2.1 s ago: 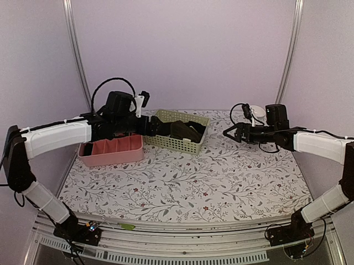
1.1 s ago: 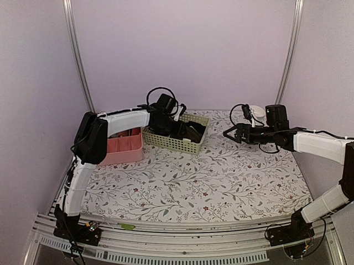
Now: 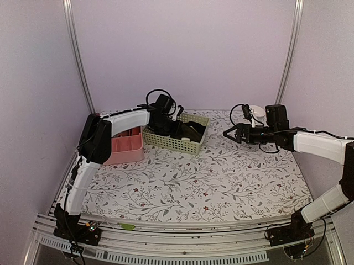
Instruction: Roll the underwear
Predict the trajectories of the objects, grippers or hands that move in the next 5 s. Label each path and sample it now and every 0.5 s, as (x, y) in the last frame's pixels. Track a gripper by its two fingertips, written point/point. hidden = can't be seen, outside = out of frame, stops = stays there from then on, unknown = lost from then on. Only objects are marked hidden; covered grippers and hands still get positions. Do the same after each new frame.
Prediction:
dark olive underwear with cream waistband: (185, 132) (179, 106) (181, 114) (182, 190) (182, 192) (183, 191) (188, 188) (191, 180) (185, 167) (181, 164) (177, 164)
robot's left gripper: (180, 132)/(180, 132) (178, 98)/(178, 98) (182, 99)/(182, 99) (149, 149)/(159, 154) (166, 192)/(172, 199) (159, 207)/(166, 214) (191, 193)/(191, 193) (194, 171)/(194, 171) (187, 141)/(187, 141) (183, 139)/(183, 139) (183, 139)/(183, 139)
robot's right gripper: (224, 134)/(235, 136) (224, 134)/(235, 136) (224, 134)/(235, 136) (223, 146)/(232, 147) (210, 179)/(218, 178) (199, 196)/(206, 194) (204, 179)/(211, 177) (203, 172)/(211, 164) (206, 172)/(216, 162) (201, 178)/(213, 165) (179, 161)/(196, 146)

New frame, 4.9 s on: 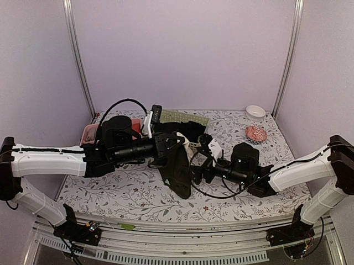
dark olive underwear with cream waistband: (176, 165) (180, 162) (179, 163) (178, 162) (178, 162) (180, 161) (175, 160) (174, 157) (167, 156) (154, 181) (178, 181)
robot's left gripper: (183, 139)/(183, 139) (181, 136)/(181, 136) (180, 134)/(180, 134) (179, 134)/(180, 134) (180, 134)/(180, 134) (181, 133)/(181, 133) (181, 133)/(181, 133) (179, 129)/(179, 129) (164, 126)/(164, 126) (146, 141)/(146, 141) (170, 129)/(188, 127)
robot's right gripper: (182, 166)/(197, 149) (189, 154)/(200, 146) (194, 155)/(200, 150) (195, 155)/(203, 147) (197, 155)/(202, 149) (201, 153)/(205, 150) (196, 154)/(202, 149) (193, 156)/(195, 153) (195, 145)/(195, 145) (183, 193)/(183, 193) (216, 175)/(224, 174)

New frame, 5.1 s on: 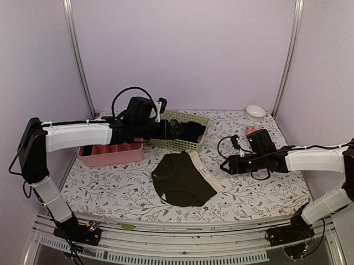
dark olive underwear with cream waistband: (185, 180) (185, 180) (185, 183) (183, 197) (184, 195) (189, 190) (189, 190) (189, 190) (189, 190) (189, 189) (190, 182)
robot's left gripper: (165, 130)/(183, 130) (152, 160)/(168, 163) (152, 159)/(168, 163) (161, 170)/(174, 176) (168, 184)/(173, 186) (165, 180)/(169, 182) (176, 155)/(183, 161) (183, 157)/(190, 164) (186, 158)/(192, 163) (187, 161)/(187, 161) (182, 145)/(182, 145)
robot's right gripper: (220, 168)/(229, 167) (203, 177)/(207, 176) (198, 193)/(202, 191) (197, 192)/(200, 191) (203, 179)/(205, 178) (204, 173)/(207, 172) (212, 157)/(218, 155) (212, 163)/(217, 162) (214, 163)/(216, 163) (215, 161)/(215, 161) (213, 151)/(213, 151)

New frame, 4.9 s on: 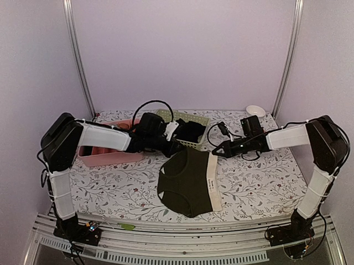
dark olive underwear with cream waistband: (190, 182) (189, 186) (190, 189) (190, 190) (190, 191) (190, 191) (190, 191) (190, 193) stops
robot's left gripper: (183, 148)/(183, 148) (176, 159)/(176, 159) (181, 182)/(181, 182) (177, 182)/(177, 182) (174, 199)/(174, 199) (175, 194)/(175, 194) (176, 202)/(176, 202) (175, 202)/(175, 202) (176, 202)/(176, 202) (177, 205)/(177, 205) (179, 204)/(179, 204)
robot's right gripper: (213, 152)/(214, 152) (213, 159)/(213, 159) (213, 175)/(213, 175) (213, 181)/(213, 181) (212, 195)/(212, 195) (212, 188)/(213, 188) (213, 193)/(213, 193) (213, 195)/(213, 194) (213, 196)/(213, 196) (214, 196)/(214, 196) (215, 193)/(216, 193)

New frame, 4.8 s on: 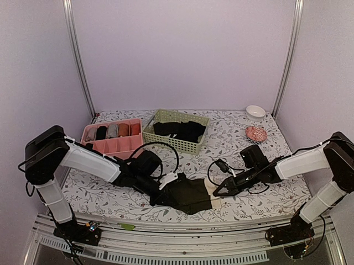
robot's left gripper: (177, 205)/(177, 205) (182, 205)/(182, 205) (180, 210)/(180, 210) (177, 204)/(177, 204) (177, 204)/(177, 204) (175, 195)/(177, 203) (190, 186)/(192, 193) (207, 195)/(208, 196) (205, 202)/(205, 202) (204, 205)/(204, 205) (203, 207)/(203, 207)
robot's right gripper: (214, 194)/(215, 194) (217, 192)/(217, 192) (215, 199)/(216, 199) (212, 195)/(212, 195) (212, 198)/(212, 198) (211, 198)/(214, 197) (219, 183)/(220, 184) (219, 182)/(223, 184) (214, 187)/(220, 188) (210, 181)/(216, 181) (211, 176)/(216, 176)

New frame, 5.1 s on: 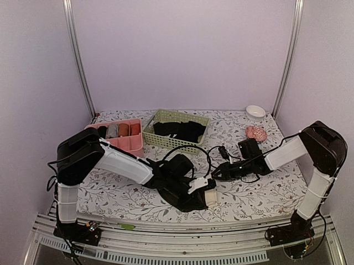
robot's left gripper: (203, 207)/(203, 207) (203, 199)/(204, 206) (178, 170)/(183, 177) (173, 173)/(178, 178) (167, 179)/(172, 182) (157, 171)/(163, 174) (170, 171)/(176, 175) (171, 173)/(177, 177) (170, 171)/(176, 175) (166, 166)/(177, 174) (168, 168)/(180, 176)
robot's right gripper: (211, 176)/(216, 176) (219, 176)/(225, 177) (203, 166)/(208, 167) (196, 179)/(201, 181) (200, 181)/(204, 183) (200, 182)/(205, 183) (196, 175)/(200, 177) (198, 188)/(203, 193) (200, 174)/(202, 183) (193, 167)/(197, 178) (200, 169)/(200, 180)

